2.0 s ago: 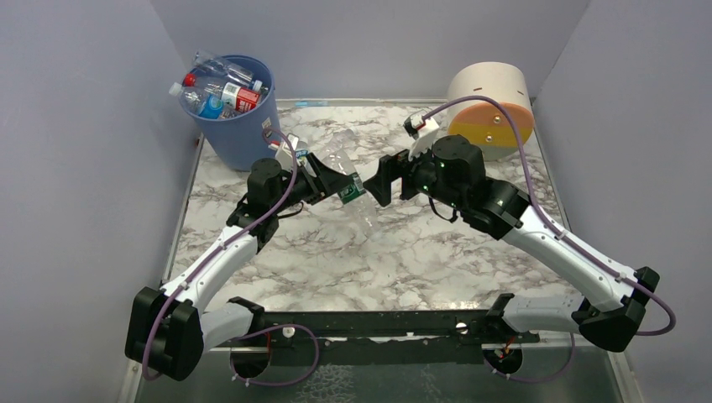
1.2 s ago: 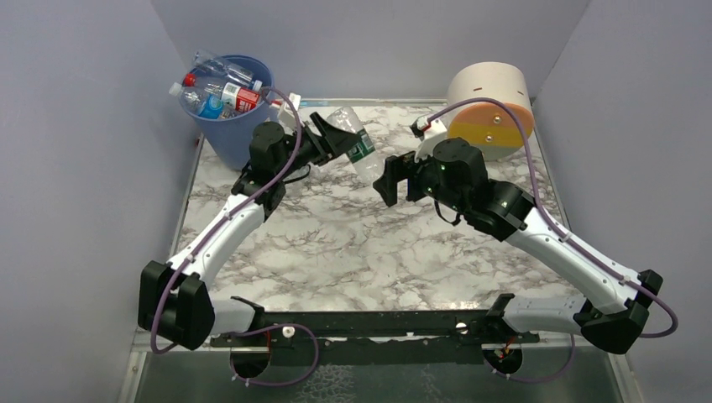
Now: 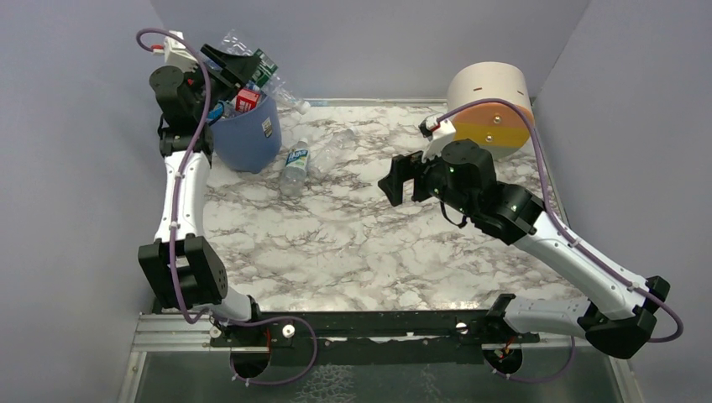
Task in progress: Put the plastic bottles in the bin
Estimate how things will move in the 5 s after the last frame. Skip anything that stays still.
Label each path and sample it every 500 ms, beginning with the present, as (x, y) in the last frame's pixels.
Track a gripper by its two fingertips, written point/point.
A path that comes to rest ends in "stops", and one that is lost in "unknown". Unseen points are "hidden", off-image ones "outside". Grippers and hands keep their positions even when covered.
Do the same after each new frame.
clear bottle with dark green label: (263, 72) (235, 52) (225, 48) (218, 48) (222, 58) (229, 70) (233, 63) (240, 60) stops
robot's left gripper: (247, 67)/(257, 57) (216, 48)/(225, 37) (204, 42)/(216, 33) (198, 44)/(211, 34) (203, 53)/(217, 43) (206, 65)/(224, 51) (192, 38)/(212, 23) (192, 51)/(212, 34) (191, 50)/(211, 34) (214, 92)/(234, 79) (229, 132)/(249, 119)
robot's right gripper: (380, 181)/(412, 168) (378, 189)/(409, 177) (376, 194)/(407, 181) (374, 196)/(404, 183) (373, 197)/(402, 184) (372, 200)/(401, 187) (371, 201)/(400, 188) (372, 202)/(400, 189) (373, 205)/(401, 193) (367, 206)/(395, 193) (351, 204)/(379, 192)

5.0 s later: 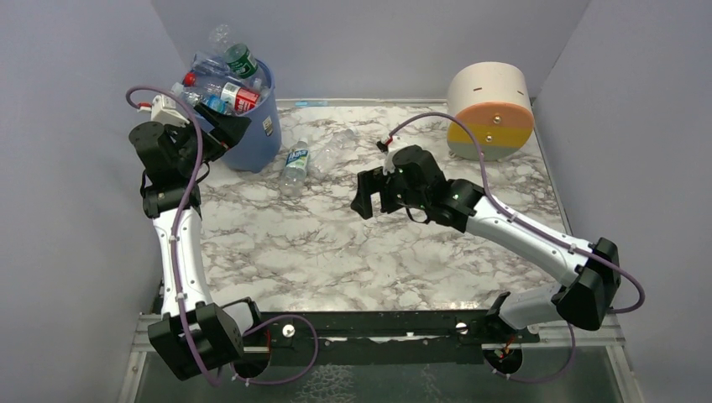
unlabelled clear bottle with white cap: (330, 154) (330, 154) (330, 154) (330, 154) (330, 154) (330, 154) (335, 154) (336, 148) (337, 141) (339, 119) (313, 89)
robot's left gripper: (229, 132)/(249, 119) (250, 135)/(272, 125) (299, 132)/(327, 131) (324, 121)/(352, 123) (327, 123)/(354, 128) (331, 139)/(356, 145) (334, 146)/(358, 152) (338, 148)/(357, 152) (339, 149)/(355, 152) (336, 112)/(354, 115) (315, 83)/(336, 87)
robot's right gripper: (352, 205)/(380, 193) (344, 195)/(371, 185) (364, 186)/(392, 179) (378, 195)/(406, 188) (381, 202)/(409, 195) (380, 203)/(408, 197) (381, 205)/(408, 199) (381, 205)/(408, 199) (380, 205)/(408, 199) (381, 209)/(408, 203) (381, 214)/(407, 209)

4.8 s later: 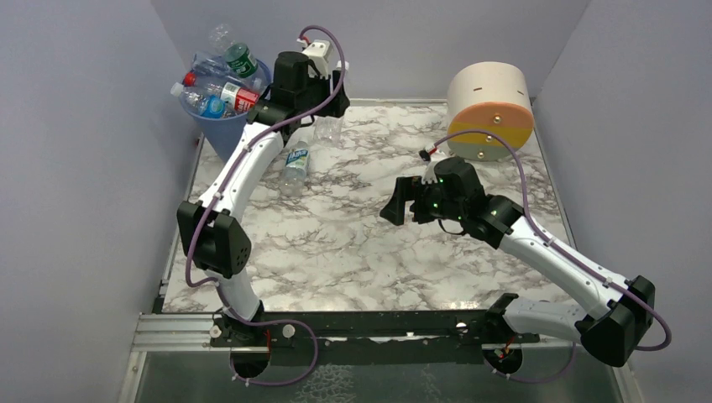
unlabelled clear bottle with white cap: (333, 104) (273, 58) (235, 59) (204, 64) (188, 68) (188, 70) (199, 69) (209, 57) (218, 64) (220, 71) (221, 77)
robot's left gripper: (328, 98)/(348, 101) (266, 53)/(290, 54) (220, 56)/(242, 50) (189, 60)/(210, 52) (174, 67)/(195, 58) (179, 67)/(197, 58) (198, 65)/(212, 56) (208, 52)/(225, 45) (213, 65)/(230, 58) (213, 69)/(231, 61) (210, 79)/(234, 69)
robot's right gripper: (381, 213)/(408, 208) (380, 214)/(406, 210) (380, 216)/(405, 211) (379, 218)/(404, 213) (376, 219)/(401, 214) (374, 223)/(398, 218) (365, 219)/(389, 214) (364, 218)/(388, 214) (362, 223)/(386, 219) stops

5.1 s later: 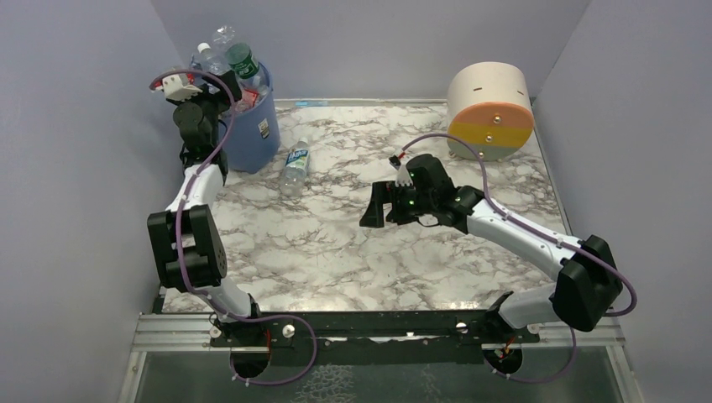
robot's left gripper: (206, 83)/(230, 71) (195, 82)/(219, 67) (182, 73)/(207, 54) (193, 89)/(220, 71) (226, 132)/(250, 119) (297, 192)/(318, 182) (317, 201)/(342, 195) (300, 178)/(329, 171) (283, 175)/(312, 169) (279, 182)/(308, 177) (283, 181)/(308, 177)
robot's right gripper: (361, 223)/(384, 219) (363, 228)/(385, 224) (363, 228)/(385, 225) (366, 234)/(386, 231) (369, 241)/(388, 238) (363, 220)/(385, 216) (361, 193)/(385, 193) (358, 184)/(380, 187) (356, 192)/(376, 197) stops

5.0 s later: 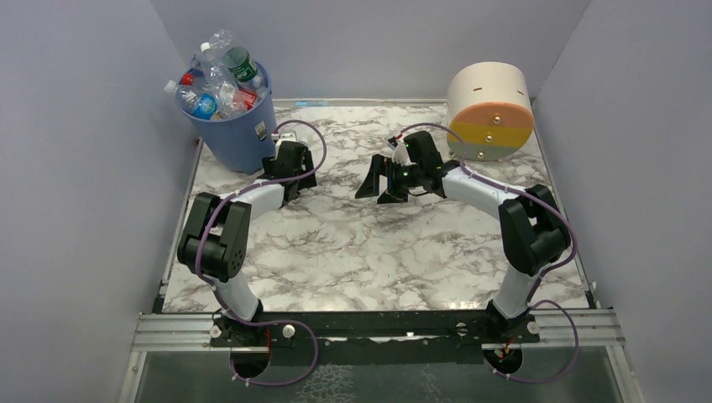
small bottle with blue, green and white label: hidden hidden (325, 170) (335, 170) (342, 175) (347, 180) (351, 183) (354, 184) (356, 184) (362, 185) (365, 186)
robot's left gripper: (283, 181)/(308, 177) (291, 181)/(313, 177) (312, 185)/(333, 183) (321, 184)/(341, 182) (326, 193)/(344, 191) (331, 188)/(349, 188) (334, 194)/(353, 195) (337, 193)/(355, 196) (336, 194)/(358, 198) (344, 195)/(367, 201) (347, 194)/(370, 200)
robot's right gripper: (357, 196)/(376, 201) (357, 196)/(376, 201) (357, 191)/(376, 195) (357, 176)/(377, 180) (352, 172)/(369, 181) (349, 170)/(365, 182) (347, 169)/(362, 183) (348, 171)/(361, 183) (350, 174)/(361, 182) (352, 178)/(363, 185) (353, 181)/(364, 187)

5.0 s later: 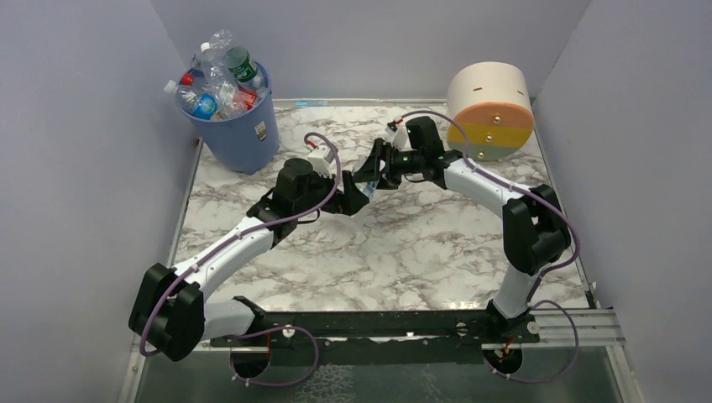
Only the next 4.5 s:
small bottle with blue, green and white label: (365, 186) (366, 188) (366, 189) (365, 190) (365, 190) (365, 190) (365, 190) (363, 189) (361, 185) (356, 169)
robot's left gripper: (347, 194)/(370, 200) (350, 194)/(372, 200) (351, 194)/(373, 200) (352, 195)/(371, 200) (353, 194)/(372, 199) (355, 194)/(371, 198) (355, 193)/(371, 197) (355, 192)/(370, 196) (351, 189)/(368, 192) (344, 166)/(362, 171)
robot's right gripper: (353, 181)/(364, 187) (354, 182)/(365, 187) (352, 184)/(363, 189) (353, 185)/(363, 190) (351, 187)/(361, 191) (349, 185)/(362, 191) (348, 183)/(363, 189) (355, 174)/(373, 180) (368, 164)/(387, 170) (372, 162)/(391, 168)

